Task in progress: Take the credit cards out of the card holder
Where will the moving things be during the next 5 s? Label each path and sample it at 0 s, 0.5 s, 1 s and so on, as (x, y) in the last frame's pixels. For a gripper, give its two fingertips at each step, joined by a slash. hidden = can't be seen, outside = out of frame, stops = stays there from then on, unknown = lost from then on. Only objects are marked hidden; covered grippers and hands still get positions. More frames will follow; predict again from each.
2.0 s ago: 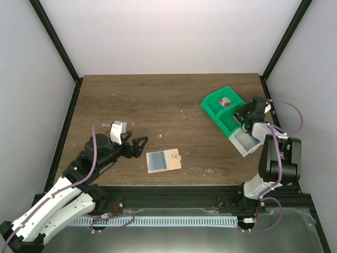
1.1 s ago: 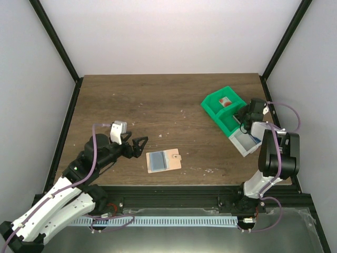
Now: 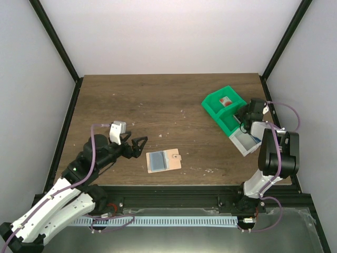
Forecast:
robot's left gripper: (131, 132)/(147, 138) (130, 132)/(146, 138) (130, 132)/(146, 138) (130, 132)/(146, 138) (130, 132)/(146, 138) (130, 132)/(146, 138) (130, 132)/(146, 138) (135, 137)/(151, 141) (144, 150)/(158, 151) (147, 156)/(158, 153) (145, 157)/(154, 152)
robot's right gripper: (245, 110)/(245, 110) (245, 108)/(246, 108) (246, 107)/(247, 109) (246, 107)/(248, 109) (243, 104)/(243, 104) (245, 114)/(245, 114) (243, 110)/(243, 110) (215, 112)/(217, 113) (197, 138)/(200, 138) (178, 155)/(181, 155) (164, 159)/(168, 159)

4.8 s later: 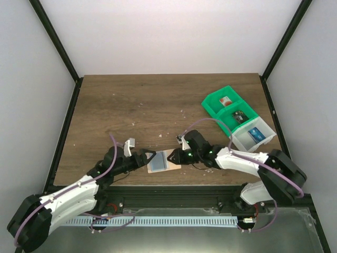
robot's left gripper: (146, 157)/(156, 153) (141, 156)/(151, 151) (139, 156)/(150, 151) (143, 155)/(152, 150) (142, 157)/(150, 151) (143, 157)/(151, 152) (145, 159)/(152, 153) (146, 162)/(154, 155) (148, 162)/(155, 155) (149, 163)/(156, 155) (151, 161)/(157, 154)
robot's right gripper: (168, 159)/(172, 159) (159, 161)/(163, 161) (160, 163)/(162, 163) (159, 161)/(163, 161) (159, 163)/(164, 163) (159, 163)/(161, 163) stops

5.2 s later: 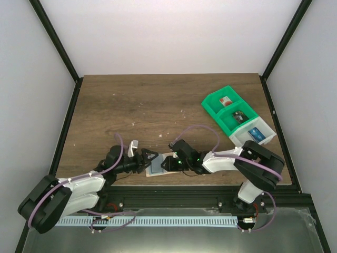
robot's left gripper: (151, 161)/(158, 154) (160, 159)/(167, 152) (166, 157)/(172, 150) (152, 153)/(159, 145) (145, 157)/(153, 151) (143, 160)/(150, 156) (146, 162)/(152, 157) (147, 164)/(154, 158) (150, 165)/(157, 159) stops
robot's right gripper: (161, 165)/(164, 165) (169, 159)/(173, 159) (180, 154)/(184, 154) (175, 159)/(179, 158) (160, 161)/(163, 160) (158, 164)/(161, 164) stops

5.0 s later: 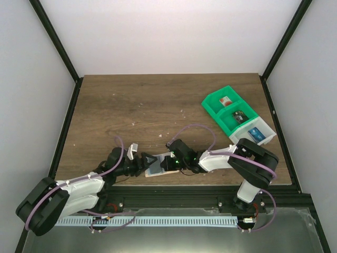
robot's left gripper: (149, 165)/(157, 159) (150, 165)/(158, 158) (153, 164)/(160, 157) (155, 163)/(161, 156) (157, 162)/(163, 156) (163, 163)/(169, 156) (159, 160)/(164, 156) (157, 165)/(162, 161) (158, 166)/(163, 163) (160, 167)/(163, 165) (162, 166)/(162, 166)
robot's right gripper: (161, 165)/(161, 165) (161, 165)/(161, 165) (161, 166)/(161, 166) (161, 168)/(162, 168) (169, 161)/(171, 161) (178, 153)/(181, 154) (176, 159)/(180, 159) (168, 162)/(171, 162) stops

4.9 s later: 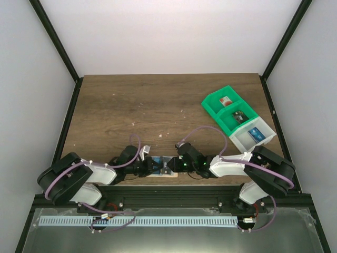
black credit card: (165, 166) (161, 165) (161, 166) (166, 171) (168, 174) (169, 175) (170, 172) (171, 169) (183, 144) (211, 118) (238, 114)
robot's left gripper: (162, 166)/(162, 166) (158, 165)/(158, 165) (152, 160)/(152, 160) (159, 163)/(159, 163) (164, 175)/(164, 175) (164, 175)/(164, 175) (164, 175)/(164, 175) (160, 166)/(166, 169) (144, 134)/(158, 139) (139, 140)/(155, 144) (137, 137)/(152, 143)
robot's right gripper: (167, 164)/(170, 164) (167, 164)/(170, 164) (168, 164)/(172, 163) (170, 148)/(173, 145) (171, 166)/(174, 163) (171, 168)/(173, 164) (171, 168)/(172, 166) (173, 164)/(173, 164) (180, 143)/(180, 143) (209, 117)/(209, 117) (242, 110)/(242, 110)

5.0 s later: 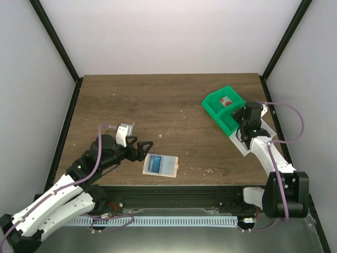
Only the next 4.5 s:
robot's left gripper: (137, 137)/(152, 143) (138, 138)/(153, 144) (139, 138)/(154, 145) (140, 139)/(154, 145) (140, 139)/(155, 146) (141, 139)/(155, 147) (141, 139)/(155, 147) (141, 139)/(155, 146) (145, 143)/(159, 147) (147, 155)/(159, 154)
robot's right gripper: (241, 110)/(241, 110) (245, 111)/(245, 111) (247, 108)/(247, 108) (247, 108)/(247, 109) (248, 110)/(248, 110) (249, 109)/(249, 109) (248, 110)/(249, 112) (249, 109)/(251, 114) (245, 106)/(248, 112) (224, 113)/(229, 117)

